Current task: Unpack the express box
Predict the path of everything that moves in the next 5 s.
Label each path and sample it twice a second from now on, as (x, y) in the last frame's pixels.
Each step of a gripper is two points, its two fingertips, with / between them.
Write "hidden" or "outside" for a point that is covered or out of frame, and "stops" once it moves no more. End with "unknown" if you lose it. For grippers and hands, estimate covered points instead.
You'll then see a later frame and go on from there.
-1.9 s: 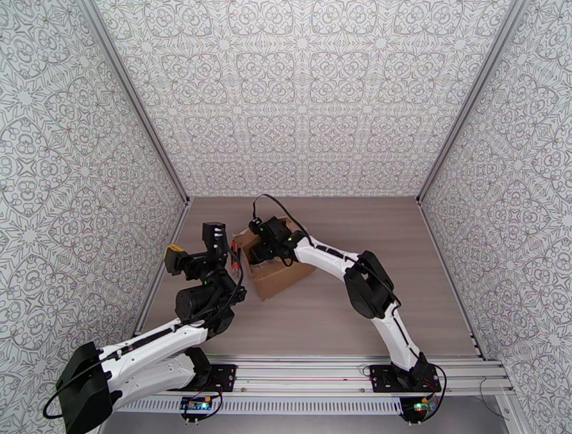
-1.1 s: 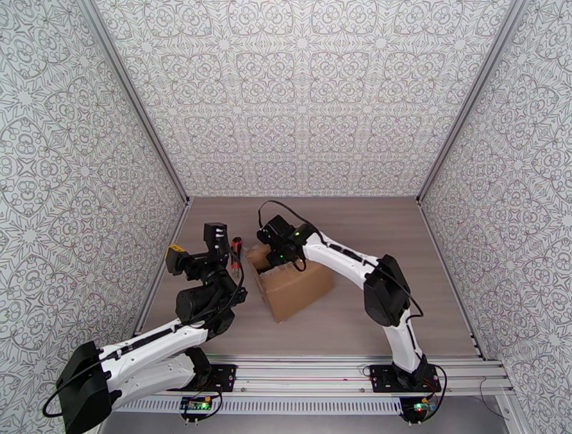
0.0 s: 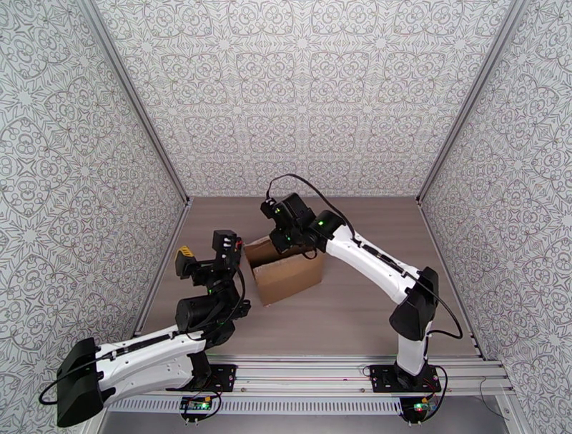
left gripper: (183, 247)/(233, 250) (230, 247)/(281, 252) (253, 239)/(301, 248) (267, 227)/(312, 241) (248, 236)/(300, 247) (230, 220)/(283, 230) (213, 187)/(263, 198) (196, 155)/(243, 165) (225, 188)/(254, 195) (252, 242)/(263, 239) (260, 259)/(266, 254)
right gripper: (274, 247)/(279, 251) (277, 243)/(282, 248) (284, 242)/(288, 247) (292, 242)/(296, 247) (294, 245)/(297, 251) (295, 248)/(298, 255) (296, 253)/(300, 260) (297, 257)/(301, 265) (289, 258)/(293, 266) (278, 257)/(284, 265) (276, 259)/(282, 266)

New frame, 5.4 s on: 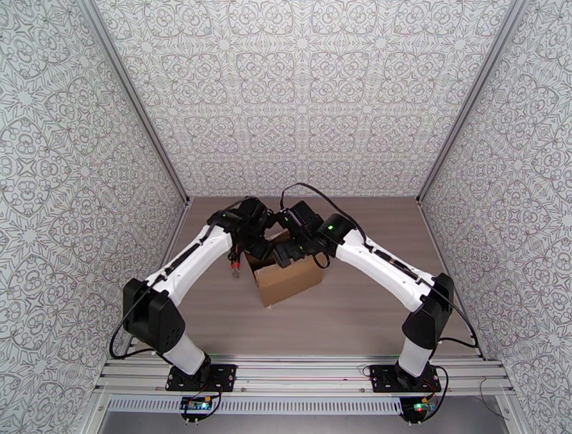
brown cardboard box: (284, 264) (270, 239) (271, 231) (272, 223) (269, 213) (270, 205) (262, 200) (262, 224) (267, 241) stops
plush doll with striped shirt: hidden (273, 237) (276, 231) (281, 224) hidden hidden hidden hidden hidden (288, 250) hidden
left gripper: (263, 264)/(268, 260) (255, 251)/(258, 248) (252, 243)/(256, 242) (251, 231)/(255, 233) (258, 224)/(262, 227) (266, 224)/(270, 227) (259, 224)/(263, 227) (256, 239)/(260, 242) (259, 250)/(264, 253) stops
right gripper: (276, 260)/(282, 267) (278, 248)/(283, 257) (282, 256)/(285, 265) (289, 245)/(292, 254) (288, 238)/(290, 247) (291, 232)/(292, 241) (288, 230)/(289, 239) (287, 243)/(288, 252) (293, 253)/(293, 263) (307, 252)/(304, 263) (301, 254)/(296, 268)

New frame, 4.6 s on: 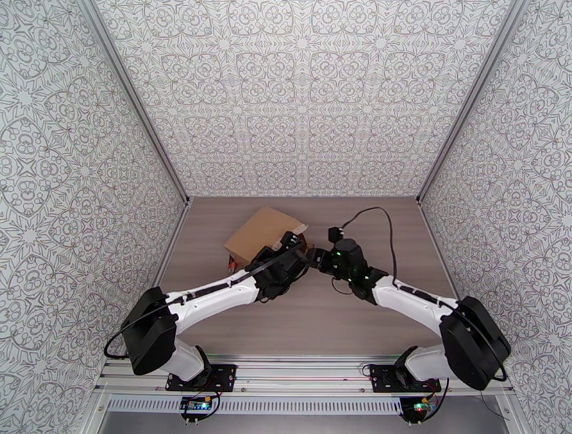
brown cardboard box: (267, 242) (267, 243) (268, 244) (269, 244) (270, 244) (272, 242) (294, 237) (300, 241) (300, 244) (297, 250) (297, 250)
plush doll with striped shirt: (288, 250) hidden hidden hidden hidden (325, 232) (355, 243) (357, 261) (352, 258) (341, 255) (341, 254)
left gripper: (260, 251)/(265, 254) (260, 252)/(265, 254) (260, 252)/(265, 254) (261, 252)/(265, 254) (261, 250)/(265, 252) (260, 246)/(265, 249) (277, 252)/(281, 253) (283, 258)/(288, 259) (283, 261)/(288, 261) (274, 260)/(285, 260) (248, 249)/(275, 248)
right gripper: (309, 252)/(306, 263) (299, 254)/(295, 268) (293, 250)/(286, 268) (288, 251)/(283, 263) (301, 244)/(299, 252) (330, 228)/(328, 237) (357, 234)/(359, 242) (350, 251)/(361, 254) (339, 245)/(353, 250) (339, 233)/(345, 242) (349, 235)/(355, 245)

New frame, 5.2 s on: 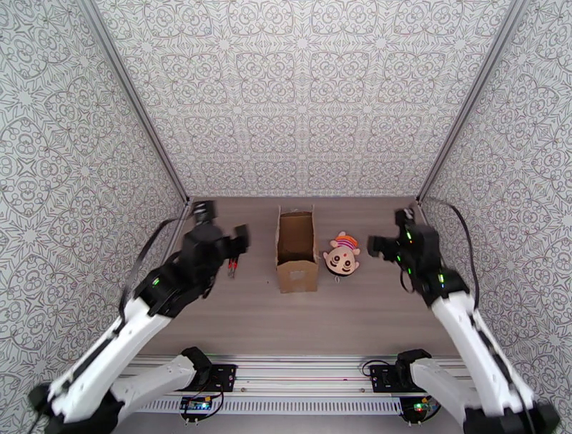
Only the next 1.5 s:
left gripper: (201, 238)/(244, 234) (174, 267)/(211, 256) (184, 262)/(220, 253) (187, 255)/(222, 248)
right gripper: (370, 241)/(380, 251) (372, 257)/(403, 262) (368, 251)/(404, 254) (370, 248)/(405, 252)

